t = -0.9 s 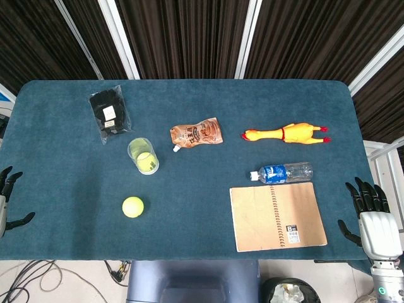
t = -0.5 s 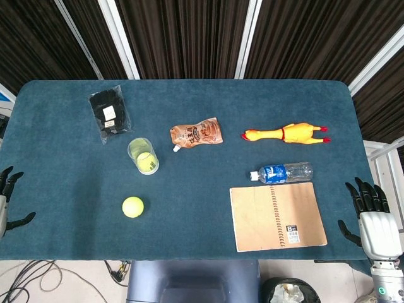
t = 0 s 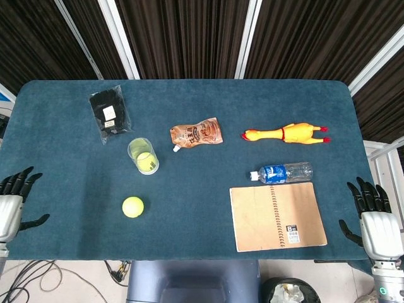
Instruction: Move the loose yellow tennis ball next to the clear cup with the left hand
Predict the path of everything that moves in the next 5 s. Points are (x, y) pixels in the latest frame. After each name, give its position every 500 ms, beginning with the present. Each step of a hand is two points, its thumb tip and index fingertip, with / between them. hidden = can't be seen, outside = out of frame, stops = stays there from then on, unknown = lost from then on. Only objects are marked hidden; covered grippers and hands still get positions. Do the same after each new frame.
yellow tennis ball: (133, 207) (133, 207) (133, 207) (133, 207) (132, 210) (129, 210) (129, 181) (138, 158) (136, 150) (133, 151) (141, 155)
left hand: (49, 215)/(42, 174) (90, 215)/(98, 176) (120, 227)/(138, 192) (132, 227)/(150, 197) (131, 223)/(147, 199) (129, 222)/(142, 199) (132, 192)/(141, 169) (142, 170)/(151, 145) (140, 162)/(149, 136) (134, 162)/(145, 133) (134, 162)/(145, 129)
right hand: (341, 220)/(348, 183) (343, 219)/(352, 182) (346, 218)/(355, 181) (348, 217)/(358, 180) (347, 217)/(357, 179) (347, 217)/(357, 179) (344, 218)/(353, 181) stops

